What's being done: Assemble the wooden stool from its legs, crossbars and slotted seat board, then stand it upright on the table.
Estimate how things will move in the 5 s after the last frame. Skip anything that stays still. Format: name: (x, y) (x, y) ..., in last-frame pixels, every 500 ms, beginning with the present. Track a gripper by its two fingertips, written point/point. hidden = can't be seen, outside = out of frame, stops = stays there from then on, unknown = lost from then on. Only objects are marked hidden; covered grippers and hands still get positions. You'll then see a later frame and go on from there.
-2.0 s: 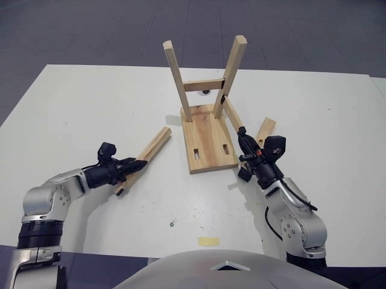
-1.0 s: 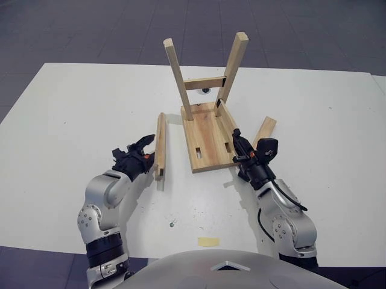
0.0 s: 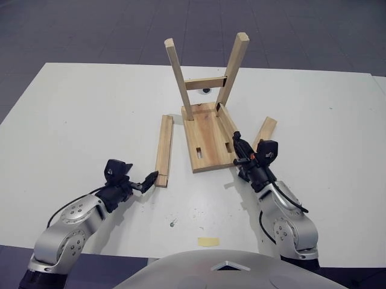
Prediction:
wooden stool seat with two legs: (210, 114) (210, 114) (210, 114) (209, 114) (207, 113) (209, 114) (210, 114) (210, 114) (221, 116) stops
slotted wooden leg: (164, 151) (164, 151) (164, 151) (164, 150) (163, 149) (165, 148) (166, 147) (169, 148) (179, 132) (151, 125) (158, 97)
short wooden crossbar: (228, 122) (227, 123) (227, 124) (226, 124) (225, 123) (223, 124) (224, 125) (224, 125) (225, 125) (224, 121) (248, 123)
left gripper: (133, 164)/(158, 172) (143, 167)/(163, 181) (151, 163)/(166, 181) (166, 132)/(188, 148) (181, 101)/(210, 114) (152, 127)/(192, 135) (131, 153)/(170, 163) (151, 161)/(178, 169) (163, 144)/(176, 148) (139, 138)/(154, 138) (154, 105)/(161, 102)
right gripper: (233, 139)/(239, 138) (233, 141)/(239, 140) (232, 141)/(238, 140) (231, 141)/(237, 139) (230, 140)/(236, 139) (230, 140)/(236, 139) (230, 141)/(236, 140) (230, 141)/(236, 140) (232, 141)/(238, 140) (230, 137)/(236, 136) (257, 142)/(263, 141)

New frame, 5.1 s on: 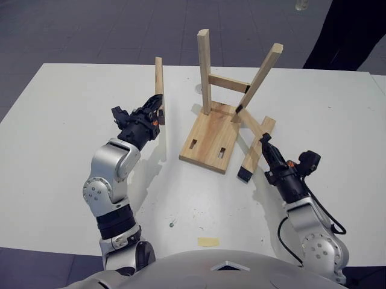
slotted wooden leg: (160, 92) (156, 90) (176, 69) (207, 42) (239, 15) (233, 34) (246, 46) (249, 40) (248, 39) (240, 50) (231, 61)
short wooden crossbar: (253, 123) (268, 140) (268, 141) (270, 143) (272, 144) (272, 144) (272, 144) (272, 144) (272, 144) hidden hidden
left gripper: (157, 98)/(162, 95) (153, 95)/(159, 92) (172, 71)/(179, 67) (201, 38)/(210, 33) (229, 6)/(240, 0) (212, 60)/(221, 56) (218, 84)/(228, 83) (220, 76)/(229, 69) (200, 75)/(202, 57) (194, 95)/(213, 97) (200, 109)/(223, 126)
right gripper: (262, 143)/(268, 141) (280, 154)/(287, 152) (274, 115)/(274, 125) (258, 65)/(249, 87) (242, 16)/(224, 50) (250, 13)/(212, 34) (247, 23)/(222, 37) (244, 23)/(227, 34) (238, 31)/(229, 41) (219, 55)/(222, 61) (204, 73)/(213, 77)

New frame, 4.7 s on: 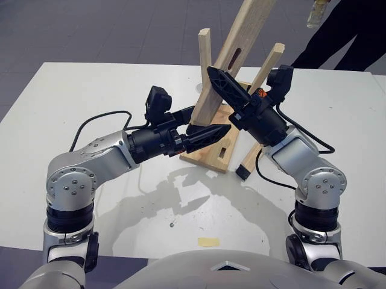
slotted wooden leg: (235, 56) (228, 65) (232, 69) (164, 67) (158, 95) (152, 123) (148, 140) stops
short wooden crossbar: hidden hidden hidden hidden hidden hidden (272, 144) (272, 143) (286, 126) (353, 12) (265, 31)
left gripper: (199, 107)/(231, 126) (201, 111)/(218, 126) (197, 113)/(212, 123) (165, 108)/(173, 105) (152, 119)/(158, 116) (138, 130)/(142, 128) (128, 131)/(134, 128) (121, 117)/(139, 112) (117, 90)/(140, 85) (121, 0)/(141, 0) (156, 0)/(176, 0)
right gripper: (208, 67)/(217, 70) (202, 78)/(210, 81) (198, 84)/(209, 86) (210, 92)/(219, 95) (230, 109)/(244, 109) (250, 125)/(269, 123) (263, 139)/(284, 135) (268, 148)/(283, 145) (283, 141)/(296, 139) (337, 30)/(362, 26) (260, 55)/(281, 46)

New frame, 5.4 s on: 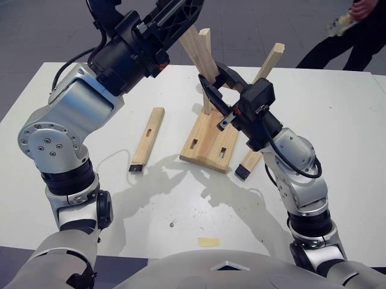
short wooden crossbar: (195, 47) (190, 45) (163, 79) (138, 114) (137, 116) (137, 119) stops
left gripper: (184, 0)/(203, 0) (176, 0)/(193, 0) (147, 45)/(160, 44) (121, 90)/(131, 89) (120, 91)/(130, 90) (122, 95)/(132, 95) (125, 101)/(135, 100) (126, 103)/(135, 102) (127, 103)/(138, 107) (118, 85)/(141, 84) (112, 72)/(144, 70)
right gripper: (199, 75)/(216, 62) (197, 78)/(214, 63) (211, 85)/(239, 66) (225, 91)/(265, 69) (223, 92)/(265, 69) (222, 92)/(264, 70) (220, 93)/(262, 70) (220, 92)/(262, 69) (220, 92)/(262, 69) stops

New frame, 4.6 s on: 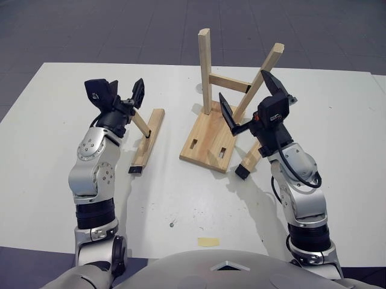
slotted wooden leg: (148, 141) (148, 141) (148, 141) (148, 141) (148, 141) (148, 141) (148, 141) (147, 139) (175, 101) (209, 54) (230, 39)
short wooden crossbar: (138, 120) (138, 120) (138, 120) (140, 122) (139, 123) (139, 123) (139, 123) (139, 121) (157, 88) (180, 47) (194, 40)
left gripper: (116, 81)/(142, 78) (110, 70)/(144, 67) (69, 0)/(116, 0) (122, 73)/(156, 71) (122, 75)/(154, 73) (127, 111)/(156, 116) (131, 146)/(158, 159) (129, 148)/(146, 156) (150, 116)/(166, 128) (175, 76)/(193, 94) (189, 64)/(205, 85)
right gripper: (219, 92)/(261, 70) (217, 93)/(259, 71) (218, 92)/(259, 70) (220, 91)/(262, 70) (216, 93)/(258, 73) (216, 100)/(258, 82) (216, 107)/(257, 90) (214, 106)/(256, 90) (239, 67)/(263, 60) (270, 19)/(271, 22) (274, 0)/(271, 14)

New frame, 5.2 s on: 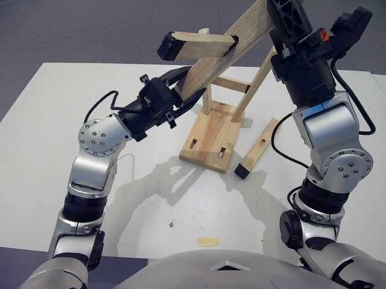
wooden stool seat with two legs: (220, 115) (220, 115) (220, 115) (220, 115) (222, 114) (224, 113) (223, 113) (223, 113) (218, 110) (215, 107) (215, 107)
slotted wooden leg: (235, 42) (244, 48) (260, 91) (273, 125) (283, 131) (287, 125) (276, 122) (270, 121) (263, 119) (259, 116) (259, 115)
short wooden crossbar: (198, 46) (209, 52) (233, 82) (250, 109) (256, 120) (254, 120) (241, 127) (233, 131) (226, 128) (223, 126) (222, 125)
left gripper: (192, 67)/(206, 88) (196, 71)/(209, 92) (164, 85)/(184, 109) (155, 111)/(176, 135) (161, 125)/(180, 148) (166, 124)/(185, 148) (165, 123)/(185, 147) (165, 122)/(184, 146) (164, 120)/(183, 144) (166, 121)/(184, 146) (166, 125)/(183, 150)
right gripper: (269, 0)/(269, 19) (265, 1)/(266, 22) (281, 62)/(281, 76) (294, 104)/(292, 115) (300, 111)/(298, 121) (299, 104)/(299, 113) (280, 102)/(289, 109) (268, 102)/(283, 107) (261, 101)/(275, 105) (254, 94)/(278, 104) (300, 84)/(329, 97)

